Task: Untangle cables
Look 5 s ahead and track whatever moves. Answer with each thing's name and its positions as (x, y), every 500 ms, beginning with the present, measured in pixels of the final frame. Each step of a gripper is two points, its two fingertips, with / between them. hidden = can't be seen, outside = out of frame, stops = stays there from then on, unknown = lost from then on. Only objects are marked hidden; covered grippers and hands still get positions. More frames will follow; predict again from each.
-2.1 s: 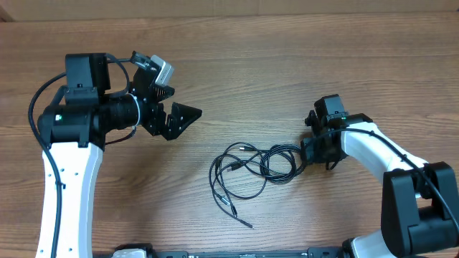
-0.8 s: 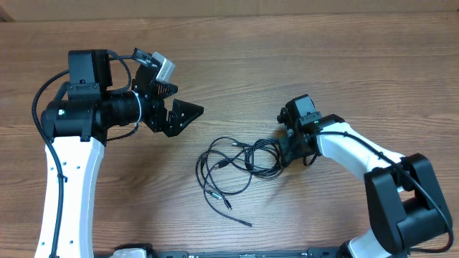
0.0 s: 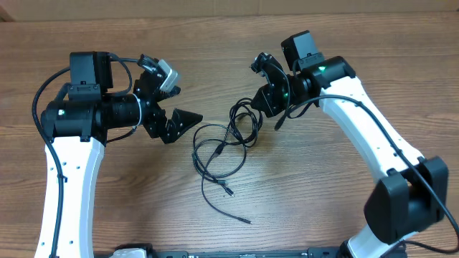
tangled black cables: (226, 146) (230, 144) (233, 142) (224, 150) (219, 149) (219, 151) (215, 144) (213, 132) (223, 124) (228, 114) (228, 105)
robot's left gripper: (181, 92)/(201, 117) (182, 92)/(199, 127) (196, 87)/(210, 126) (210, 88)/(221, 129) (221, 96)/(228, 132) (225, 116)/(225, 116) (210, 101)/(210, 101) (208, 96)/(208, 96) (221, 88)/(221, 88) (220, 88)/(221, 88) (226, 93)/(226, 93)
robot's right gripper: (254, 105)/(254, 105) (245, 104)/(245, 104) (234, 113)/(234, 113) (226, 122)/(226, 122) (224, 122)/(224, 122) (224, 121)/(224, 121) (234, 123)/(246, 111) (237, 117)/(266, 103) (239, 111)/(270, 102) (238, 101)/(271, 93) (240, 99)/(274, 92)

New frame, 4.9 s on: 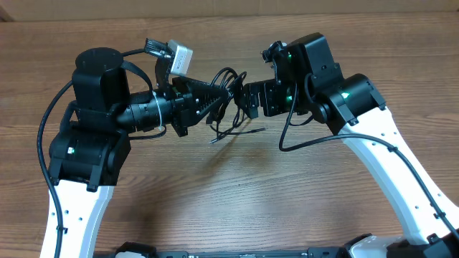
tangled black cables: (228, 105) (229, 110) (218, 118) (215, 119) (219, 122) (222, 125) (220, 125) (219, 129) (216, 128) (214, 128) (224, 132)
robot's left gripper: (226, 93)/(226, 93) (225, 94)/(225, 94) (205, 87)/(206, 87) (203, 86)/(203, 86) (211, 87)/(211, 86) (211, 84)/(211, 84) (211, 84)/(211, 84) (210, 85)/(210, 85) (197, 93)/(197, 93) (202, 98)/(202, 98) (216, 103)/(216, 103)
robot's right gripper: (239, 100)/(272, 93) (264, 98)/(301, 97) (254, 107)/(286, 99) (235, 136)/(241, 105) (224, 136)/(223, 113) (219, 138)/(219, 117) (218, 129)/(217, 126) (218, 128)/(218, 128) (215, 123)/(215, 123) (224, 96)/(224, 96) (237, 87)/(238, 87)

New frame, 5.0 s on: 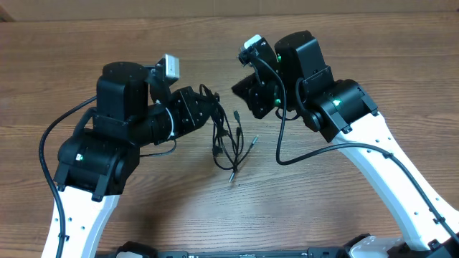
tangled black cables: (225, 132) (212, 126) (214, 127) (218, 128) (221, 131) (204, 128) (220, 129) (210, 123) (210, 119) (217, 118) (226, 115)
robot's left gripper: (215, 102)/(215, 102) (201, 95)/(201, 95) (208, 95)/(208, 95) (208, 94)/(208, 94) (197, 99)/(197, 99) (202, 103)/(202, 102) (212, 104)/(212, 104) (208, 102)/(208, 101) (217, 92)/(217, 92) (221, 95)/(221, 95) (220, 94)/(220, 94)
robot's right gripper: (236, 89)/(240, 86) (222, 119)/(233, 99) (216, 132)/(216, 118) (217, 125)/(217, 125) (215, 118)/(215, 118) (227, 97)/(227, 97) (232, 99)/(236, 96) (223, 110)/(250, 87) (208, 105)/(232, 87) (213, 92)/(243, 84) (231, 92)/(236, 91)

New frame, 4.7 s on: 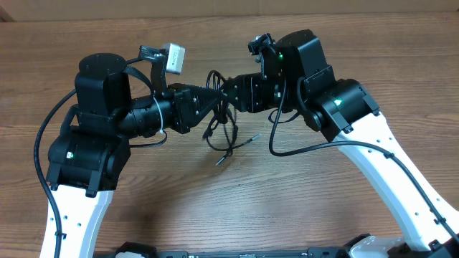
tangled black cables: (222, 118) (229, 113) (255, 106) (281, 105) (264, 112) (251, 124) (238, 136) stops
robot's left gripper: (221, 95)/(221, 95) (217, 94)/(217, 94) (211, 95)/(211, 95) (206, 94)/(215, 98) (190, 104)/(211, 101) (180, 122)/(207, 111) (174, 149)/(207, 136) (184, 164)/(208, 154) (185, 164)/(206, 156) (187, 162)/(204, 155) (193, 162)/(208, 156)
robot's right gripper: (225, 91)/(239, 89) (234, 92)/(234, 92) (273, 89)/(273, 89) (289, 84)/(289, 84) (253, 76)/(253, 76) (259, 91)/(271, 89) (270, 91)/(306, 87) (280, 87)/(317, 85) stops

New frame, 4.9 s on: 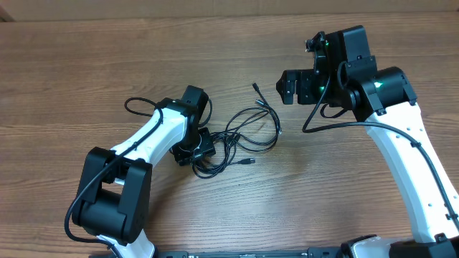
tangled black cables: (236, 138) (237, 138) (237, 138) (244, 134) (250, 132) (245, 128) (241, 125) (237, 121) (240, 125) (244, 128) (248, 132)
robot's left gripper: (193, 162)/(209, 156) (195, 162)/(208, 158) (194, 165)/(204, 162) (206, 159)/(206, 159) (217, 158)/(217, 158) (228, 125)/(228, 125) (224, 104)/(224, 104) (224, 107)/(224, 107) (232, 114)/(232, 114) (230, 111)/(230, 111) (200, 96)/(234, 118)
robot's right gripper: (280, 87)/(317, 85) (280, 88)/(317, 86) (280, 88)/(317, 86) (280, 89)/(317, 87) (279, 101)/(315, 97) (270, 115)/(301, 106) (256, 124)/(282, 107) (245, 124)/(265, 103) (246, 124)/(256, 94) (246, 120)/(246, 120) (244, 113)/(244, 113)

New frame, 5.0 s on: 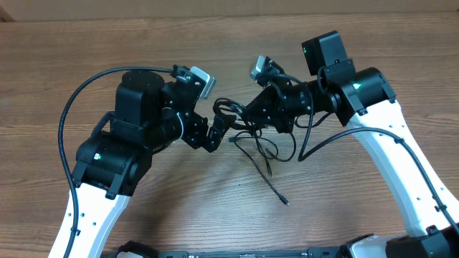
tangled black cables: (248, 132) (248, 134) (248, 135) (243, 139) (242, 145) (242, 156) (239, 163) stops
robot's left gripper: (200, 96)/(234, 118) (191, 110)/(228, 118) (162, 100)/(198, 96) (185, 100)/(213, 121) (205, 100)/(223, 129) (211, 100)/(225, 132) (209, 118)/(224, 141) (222, 135)/(234, 157) (220, 143)/(231, 156) (217, 153)/(228, 164) (217, 168)/(220, 172)
robot's right gripper: (244, 113)/(244, 113) (245, 100)/(245, 100) (244, 110)/(244, 110) (241, 122)/(241, 122) (240, 125)/(240, 125) (245, 143)/(245, 143) (236, 145)/(236, 145) (233, 139)/(233, 139) stops

